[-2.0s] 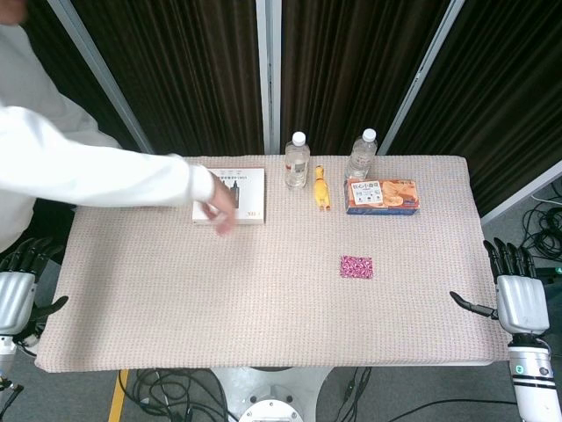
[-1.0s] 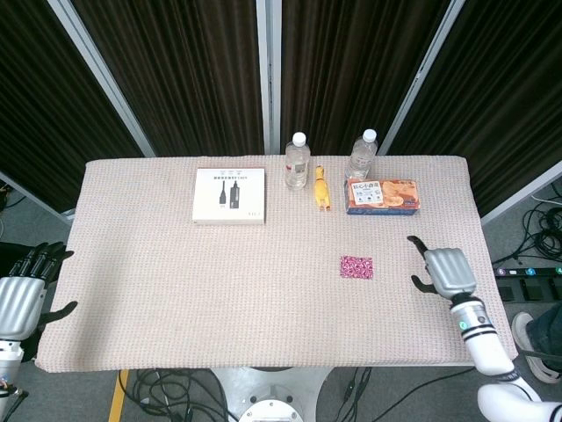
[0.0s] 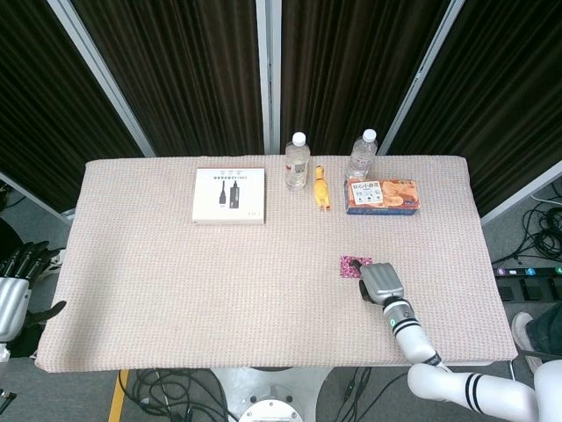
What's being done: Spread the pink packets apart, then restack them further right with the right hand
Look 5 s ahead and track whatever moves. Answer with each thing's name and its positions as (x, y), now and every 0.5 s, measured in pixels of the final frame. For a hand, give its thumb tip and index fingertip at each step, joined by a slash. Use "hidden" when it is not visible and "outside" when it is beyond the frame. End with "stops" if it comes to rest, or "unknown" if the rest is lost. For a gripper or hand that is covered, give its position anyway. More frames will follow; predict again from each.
pink patterned packet: (357, 267) (360, 268) (375, 269) (382, 270) (382, 270) (383, 270) (390, 271) stops
left robot hand: (66, 302)/(60, 251) (61, 302)/(55, 250) (63, 300)/(57, 249) (63, 298)/(57, 247) (62, 297)/(55, 246) (61, 297)/(54, 246) (61, 298)/(54, 246) (61, 297)/(54, 246) (60, 297)/(52, 245) stops
right robot hand: (361, 281)/(353, 262) (364, 281)/(357, 263) (379, 282)/(371, 265) (393, 283)/(385, 266) (378, 280)/(369, 265) (375, 280)/(365, 265) (382, 279)/(373, 265) (383, 279)/(375, 264) (378, 277)/(369, 263) (371, 277)/(362, 263) (370, 280)/(361, 265)

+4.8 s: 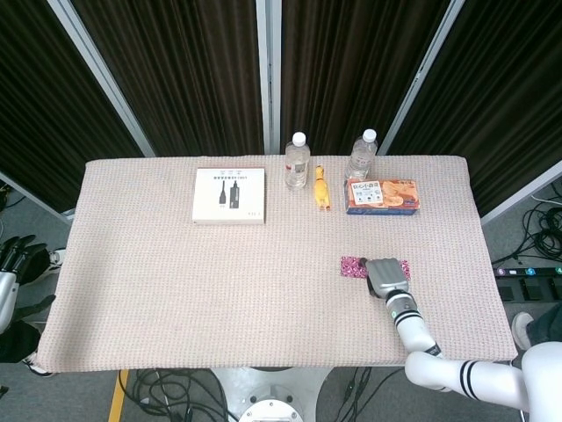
pink patterned packet: (357, 267) (361, 273) (360, 283) (360, 288) (360, 289) (360, 289) (361, 289) stops
right robot hand: (369, 278)/(360, 263) (371, 283)/(362, 268) (370, 294)/(361, 279) (369, 297)/(359, 283) (367, 291)/(358, 277) (365, 282)/(357, 266) (364, 286)/(355, 272) (363, 289)/(354, 275) (362, 293)/(353, 280) (363, 288)/(355, 273) (367, 277)/(361, 252)

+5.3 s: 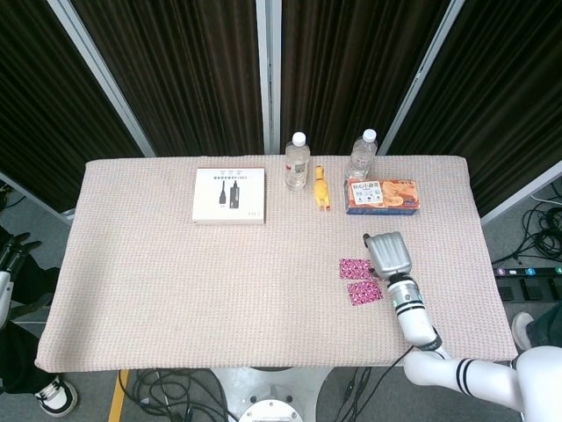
pink patterned packet: (356, 269) (356, 269) (356, 269) (356, 269) (356, 269) (356, 269) (356, 269) (356, 269) (359, 268) (372, 267) (394, 271)
right robot hand: (370, 270)/(365, 238) (357, 275)/(358, 245) (354, 279)/(357, 250) (354, 281)/(356, 253) (353, 281)/(356, 255) (353, 281)/(356, 256) (352, 281)/(355, 256) (354, 281)/(355, 257) (359, 280)/(358, 255) (374, 280)/(373, 254) (401, 283)/(402, 258)

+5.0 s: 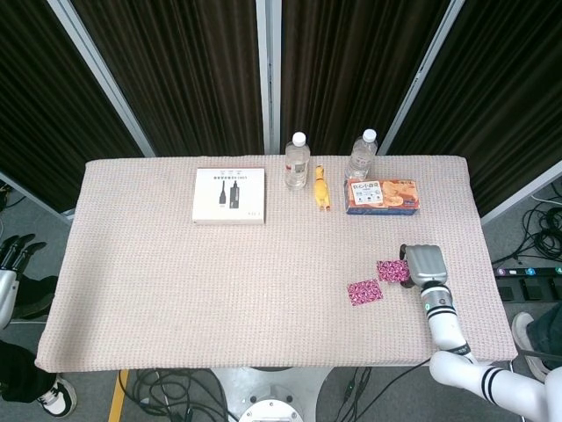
left robot hand: (54, 295)/(47, 244) (52, 295)/(44, 244) (51, 295)/(42, 244) (51, 295)/(42, 244) (50, 295)/(42, 243) (49, 294)/(40, 242) (47, 293)/(38, 241) (46, 293)/(36, 240) stops
right robot hand: (401, 283)/(402, 258) (393, 282)/(394, 258) (392, 283)/(393, 258) (393, 284)/(393, 258) (392, 283)/(392, 256) (384, 291)/(381, 262) (375, 298)/(369, 270) (368, 301)/(361, 274) (368, 303)/(359, 277) stops

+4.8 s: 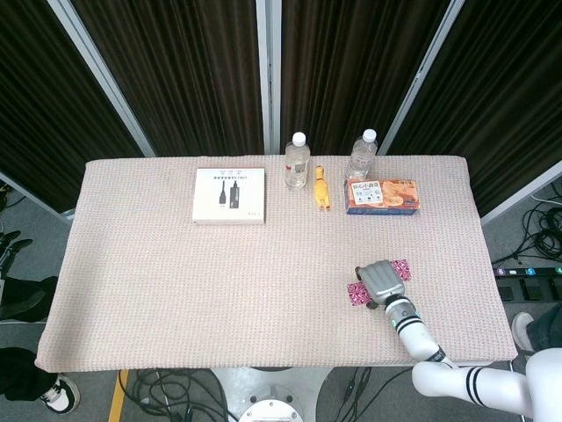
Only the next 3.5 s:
pink patterned packet: (364, 292) (365, 293) (367, 286) (389, 274) stops
right robot hand: (367, 305)/(359, 279) (369, 304)/(361, 280) (373, 297)/(364, 273) (396, 286)/(390, 261) (400, 283)/(395, 258) (398, 283)/(394, 258) (397, 282)/(391, 256) (406, 267)/(417, 232)

